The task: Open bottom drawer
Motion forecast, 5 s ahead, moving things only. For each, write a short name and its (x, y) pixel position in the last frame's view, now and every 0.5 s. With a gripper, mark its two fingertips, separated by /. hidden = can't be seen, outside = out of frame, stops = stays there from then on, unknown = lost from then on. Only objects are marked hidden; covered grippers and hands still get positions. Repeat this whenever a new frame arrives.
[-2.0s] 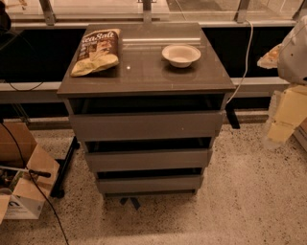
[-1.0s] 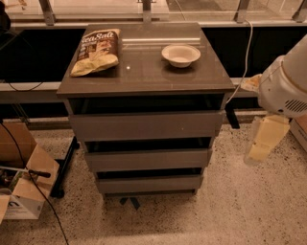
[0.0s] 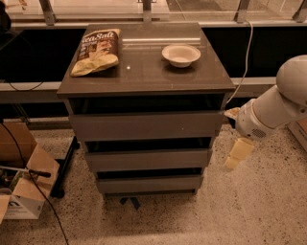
robot gripper with yellow fingers: (225, 113)/(226, 170) (213, 122)/(213, 175) (201, 133)/(199, 185) (197, 146)/(195, 192) (197, 153)/(194, 196) (197, 159)/(196, 198) (203, 166)/(202, 202) (205, 169)/(202, 203) (206, 172)/(203, 203) (199, 172)/(197, 201) (195, 173)/(192, 202)

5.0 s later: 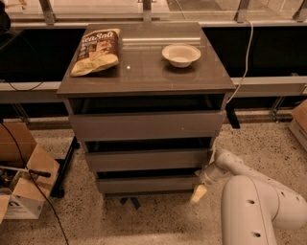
grey drawer: (149, 180) (149, 181) (149, 181) (149, 183) (149, 188) (149, 188) (150, 189) (150, 191) (150, 191) (150, 192) (150, 195)
robot gripper with yellow fingers: (195, 173)/(192, 202) (193, 173)/(189, 200) (191, 174)/(186, 198) (189, 178)/(184, 196) (187, 187)/(186, 195) (187, 187)/(186, 195) (186, 190)/(185, 197) (187, 193)/(185, 205) (189, 191)/(185, 213) (191, 192)/(185, 216) (190, 198)/(186, 212)

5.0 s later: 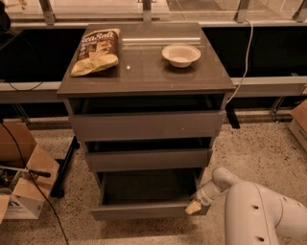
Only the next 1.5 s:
grey drawer: (150, 195) (150, 198) (151, 201) (151, 201)
robot gripper with yellow fingers: (190, 198)/(186, 212) (193, 205)/(188, 220) (194, 209)/(188, 229) (194, 208)/(186, 229)

